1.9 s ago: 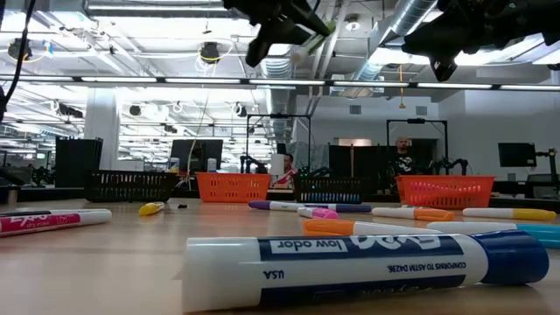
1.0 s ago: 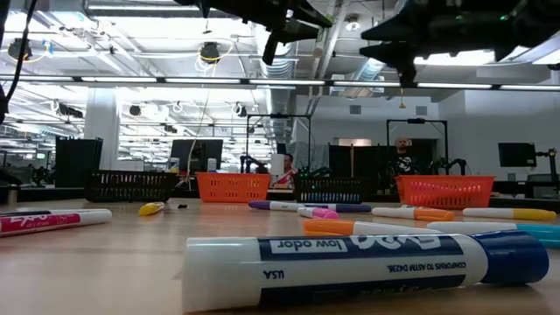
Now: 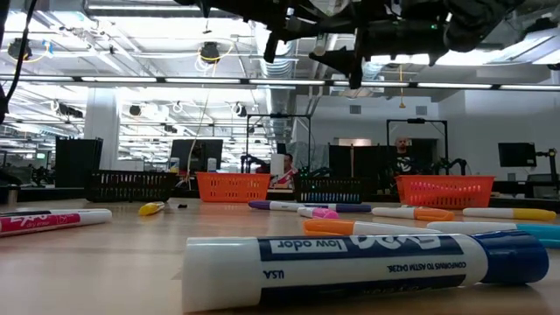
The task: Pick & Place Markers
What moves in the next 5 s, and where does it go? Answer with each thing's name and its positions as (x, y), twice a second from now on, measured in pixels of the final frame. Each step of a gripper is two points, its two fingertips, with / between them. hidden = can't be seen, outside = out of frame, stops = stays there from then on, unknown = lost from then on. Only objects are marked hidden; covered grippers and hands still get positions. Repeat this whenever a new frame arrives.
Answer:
green-capped white marker: (322, 38) (322, 41) (325, 49) (336, 88) (333, 125) (328, 159) (322, 177) hidden hidden hidden hidden
robot's left gripper: (327, 30)/(330, 23) (326, 32)/(330, 24) (322, 39)/(332, 21) (296, 59)/(307, 40) (273, 115)/(288, 103) (265, 113)/(279, 99) (239, 99)/(252, 84) (233, 106)/(245, 92) (234, 105)/(246, 90) (235, 104)/(247, 90) (236, 100)/(248, 84)
robot's right gripper: (309, 31)/(309, 55) (310, 42)/(310, 46) (312, 51)/(312, 55) (327, 95)/(328, 98) (333, 132)/(334, 132) (332, 175)/(332, 174) (330, 193)/(329, 191) (332, 195)/(331, 193) (338, 197)/(335, 192) (330, 149)/(328, 145) (348, 47)/(342, 55)

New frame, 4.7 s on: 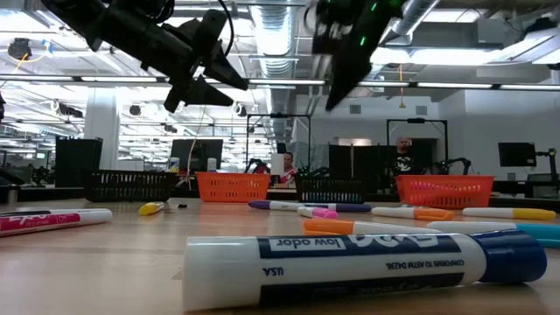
robot's left gripper: (235, 103)/(247, 88) (237, 98)/(248, 81) (238, 94)/(249, 76) (259, 44)/(268, 21) (315, 18)/outside (333, 21)/outside outside outside (344, 1)/outside (305, 126)/(374, 42) (299, 180)/(362, 139)
robot's right gripper: (329, 110)/(328, 110) (371, 17)/(363, 29) outside/(413, 3) outside/(443, 1) outside outside outside outside outside outside outside

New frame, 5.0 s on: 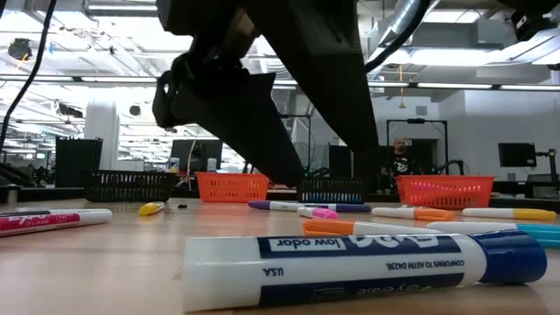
thick blue Expo marker: (365, 270) (365, 270) (365, 270) (365, 270) (307, 253) (256, 241) (257, 241) (257, 242) (252, 240) (244, 237) hidden
robot's left gripper: (299, 180)/(362, 139) (328, 152)/(406, 86) (341, 172)/(416, 120) (379, 280)/(499, 271) (263, 283)/(307, 305) (263, 272)/(301, 291) (270, 269)/(309, 287) (269, 269)/(308, 288) (261, 274)/(293, 291) (254, 250)/(263, 253) (258, 55)/(266, 42)

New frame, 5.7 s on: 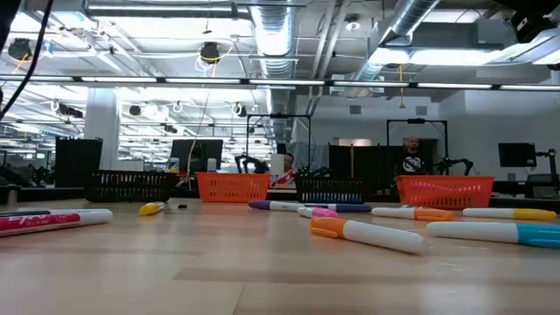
thick blue Expo marker: hidden hidden (357, 30) (344, 86) (328, 118) (335, 142) (327, 150) (324, 159) hidden hidden hidden
robot's left gripper: outside outside (395, 25)/(402, 16) (346, 84)/(350, 82) (339, 114)/(342, 113) (341, 140)/(344, 140) (336, 143)/(339, 141) (334, 157)/(337, 156) (334, 157)/(339, 154) (320, 95)/(327, 85) (235, 86)/(244, 68)
robot's right gripper: outside outside/(494, 4) outside/(494, 4) outside/(494, 2) outside/(493, 3) outside/(492, 5) outside/(491, 5) outside/(491, 6) outside/(491, 6) outside/(491, 6) (504, 1)/(493, 17)

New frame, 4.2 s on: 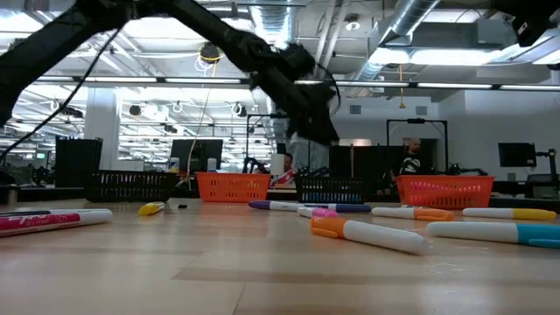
robot's left gripper: (331, 144)/(337, 140) (294, 89)/(300, 77) (205, 77)/(214, 53) (134, 80)/(147, 46) (125, 100)/(141, 68) (143, 89)/(161, 56) (177, 22)/outside (56, 48)/outside outside outside outside
robot's right gripper: outside/(491, 6) outside/(491, 9) (504, 1)/(493, 17) stops

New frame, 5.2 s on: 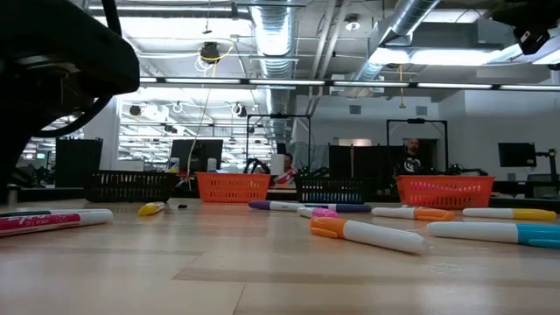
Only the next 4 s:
thin pink Expo marker: (33, 224) (34, 224) (35, 224) (36, 224) (37, 224) (41, 225) (70, 113) (223, 75) (273, 51)
robot's left gripper: outside outside outside outside outside outside (73, 123)/(83, 116) (216, 83)/(222, 76) (273, 57)/(278, 52)
robot's right gripper: (503, 3)/(493, 19) (502, 3)/(493, 19) (502, 3)/(493, 18) (503, 3)/(493, 19) (503, 7)/(493, 22) (503, 7)/(494, 22) (503, 4)/(493, 19) outside/(472, 2) outside/(387, 16)

